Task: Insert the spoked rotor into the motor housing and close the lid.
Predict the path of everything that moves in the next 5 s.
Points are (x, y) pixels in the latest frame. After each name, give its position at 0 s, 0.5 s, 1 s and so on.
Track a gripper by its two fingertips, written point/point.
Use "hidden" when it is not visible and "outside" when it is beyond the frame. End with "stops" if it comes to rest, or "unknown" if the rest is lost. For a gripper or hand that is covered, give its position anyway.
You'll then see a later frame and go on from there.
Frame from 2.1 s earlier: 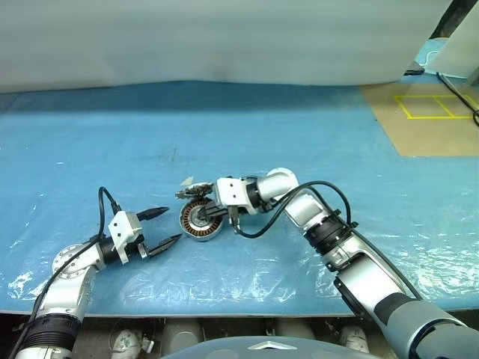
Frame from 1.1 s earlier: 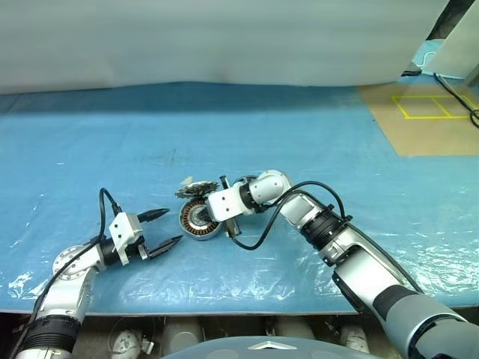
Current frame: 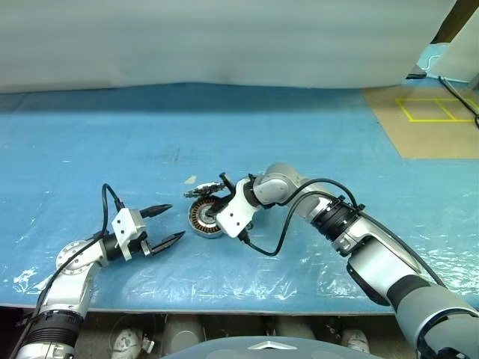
round motor housing: (209, 217) (215, 212) (221, 207) stops
spoked rotor: hidden hidden hidden (255, 188) (254, 187) (254, 187) (256, 188) (258, 191) (260, 194) (254, 196) (233, 197)
round gray motor lid: (204, 190) (208, 185) (213, 181) stops
left gripper: (173, 206)/(186, 231) (173, 205)/(186, 231) (173, 204)/(187, 230) (179, 194)/(191, 221) (191, 179)/(202, 209) (199, 189)/(208, 220) (195, 206)/(204, 236) (195, 205)/(204, 236) (196, 205)/(205, 236) (196, 204)/(205, 235) (193, 200)/(204, 231)
right gripper: (206, 212)/(208, 215) (211, 208)/(214, 211) (214, 197)/(216, 200) (231, 180)/(231, 186) (270, 163)/(266, 178) (252, 161)/(250, 187) (251, 174)/(254, 199) (256, 180)/(257, 199) (260, 185)/(260, 200) (256, 189)/(254, 200) (235, 189)/(234, 201)

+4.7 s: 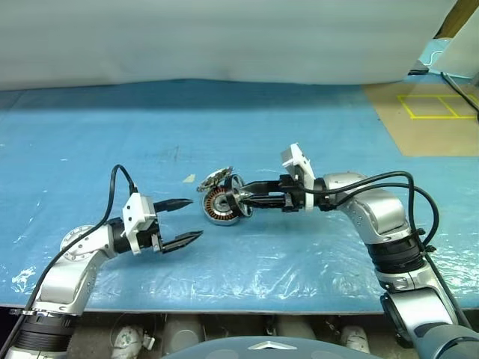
spoked rotor: (239, 196) (229, 197) (227, 196) (223, 200) (222, 202) (222, 203) (222, 203) (224, 203) (226, 203) (229, 203) (231, 203)
round gray motor lid: (215, 179) (215, 179) (214, 179) (212, 178) (214, 180) (214, 179) (214, 179) (215, 179) (219, 179) (222, 179) (225, 181)
left gripper: (193, 201)/(204, 231) (193, 200)/(204, 230) (193, 199)/(204, 230) (192, 201)/(203, 231) (195, 198)/(206, 229) (194, 198)/(205, 228) (193, 198)/(204, 228) (195, 192)/(206, 220) (205, 171)/(216, 196) (215, 150)/(227, 172) (234, 139)/(245, 161)
right gripper: (239, 188)/(239, 200) (231, 190)/(231, 202) (228, 188)/(229, 201) (228, 189)/(232, 209) (224, 180)/(226, 210) (221, 185)/(222, 201) (220, 192)/(220, 196) (224, 196)/(224, 199) (238, 198)/(238, 200) (252, 200)/(251, 202) (277, 211)/(276, 213)

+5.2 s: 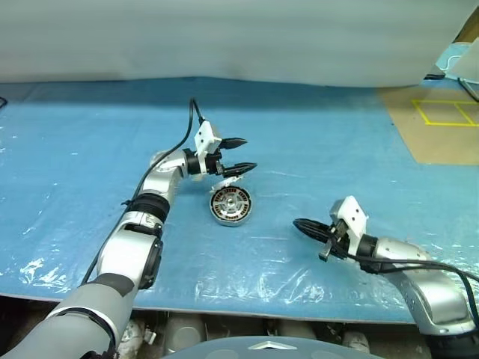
round gray motor lid: (227, 182) (228, 192) (232, 201) (232, 202) (231, 201) (231, 201) (228, 201) (225, 201) (223, 201) stops
left gripper: (248, 141)/(257, 165) (251, 152)/(257, 177) (258, 179)/(259, 207) (258, 189)/(254, 219) (269, 161)/(270, 192) (225, 157)/(231, 184) (205, 181)/(214, 210) (194, 187)/(204, 216) (187, 191)/(198, 220) (188, 191)/(200, 219) (189, 200)/(199, 227)
right gripper: (293, 220)/(293, 223) (289, 215)/(288, 217) (274, 229)/(273, 232) (272, 222)/(271, 225) (269, 216)/(269, 218) (263, 182)/(261, 185) (247, 178)/(240, 205) (234, 182)/(228, 215) (226, 185)/(222, 219) (222, 179)/(217, 211) (219, 185)/(214, 213)

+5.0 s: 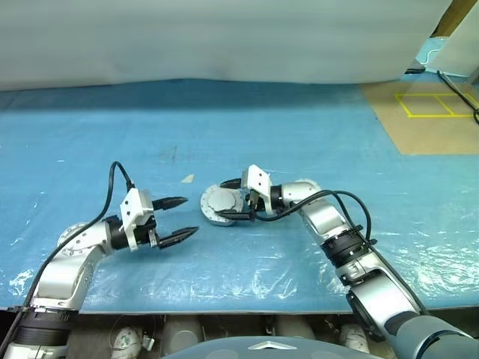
left gripper: (189, 200)/(199, 227) (189, 204)/(199, 233) (190, 203)/(199, 232) (192, 201)/(201, 230) (194, 202)/(203, 231) (195, 200)/(204, 229) (197, 197)/(206, 225) (197, 180)/(210, 203) (203, 179)/(211, 191) (204, 188)/(207, 192) (207, 189)/(208, 192)
right gripper: (219, 185)/(214, 213) (219, 185)/(213, 210) (223, 184)/(217, 207) (220, 184)/(215, 209) (219, 184)/(212, 206) (219, 182)/(212, 205) (216, 181)/(207, 199) (218, 180)/(210, 201) (219, 180)/(211, 201) (220, 180)/(212, 201) (224, 179)/(215, 201)

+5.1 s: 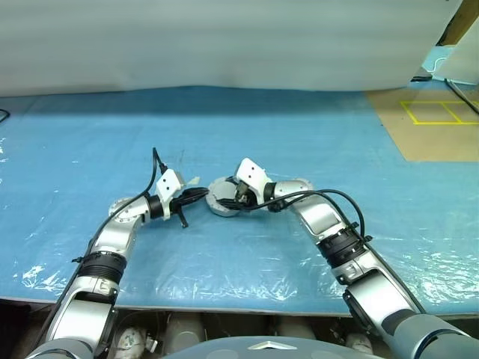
round motor housing: (226, 198) (227, 199) (230, 198) (234, 198) (233, 198) (234, 198) (233, 198) (232, 197) (229, 196) (227, 194) (220, 189)
round gray motor lid: (226, 194) (227, 195) (230, 194) (234, 194) (233, 194) (234, 194) (233, 194) (231, 193) (229, 192) (227, 189) (220, 185)
left gripper: (208, 189)/(209, 191) (213, 192)/(214, 195) (219, 195)/(220, 197) (220, 193)/(221, 195) (217, 188)/(217, 190) (218, 189)/(219, 192) (218, 190)/(218, 192) (217, 190)/(218, 192) (215, 189)/(216, 192) (212, 191)/(213, 193) (181, 156)/(182, 158)
right gripper: (225, 179)/(216, 200) (227, 180)/(218, 201) (231, 179)/(220, 200) (239, 176)/(223, 198) (242, 172)/(231, 188) (250, 186)/(255, 193) (240, 194)/(245, 202) (241, 190)/(243, 200) (239, 188)/(242, 198) (238, 184)/(240, 194) (233, 179)/(235, 190)

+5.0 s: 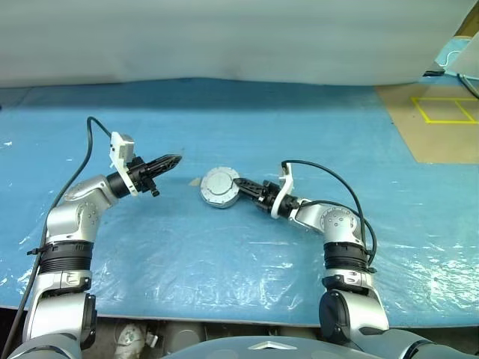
round motor housing: (220, 189) (216, 175) (209, 160) (209, 154) (211, 157) (215, 158) (204, 150) (172, 137) (144, 143) (117, 149) (105, 153)
round gray motor lid: (220, 185) (216, 171) (209, 156) (209, 151) (211, 153) (215, 156) (203, 149) (171, 134) (143, 139) (115, 145) (103, 147)
left gripper: (181, 156)/(182, 158) (189, 153)/(188, 159) (203, 148)/(201, 160) (218, 145)/(214, 159) (218, 141)/(215, 156) (221, 144)/(217, 158) (207, 137)/(205, 150) (171, 123)/(170, 137) (130, 131)/(128, 144) (89, 139)/(86, 151) (46, 141)/(45, 153)
right gripper: (233, 179)/(235, 190) (230, 166)/(232, 177) (225, 152)/(227, 163) (225, 146)/(227, 158) (226, 150)/(228, 161) (230, 139)/(233, 153) (232, 131)/(236, 147) (230, 134)/(235, 149) (228, 136)/(234, 151) (226, 138)/(232, 153) (225, 140)/(231, 153)

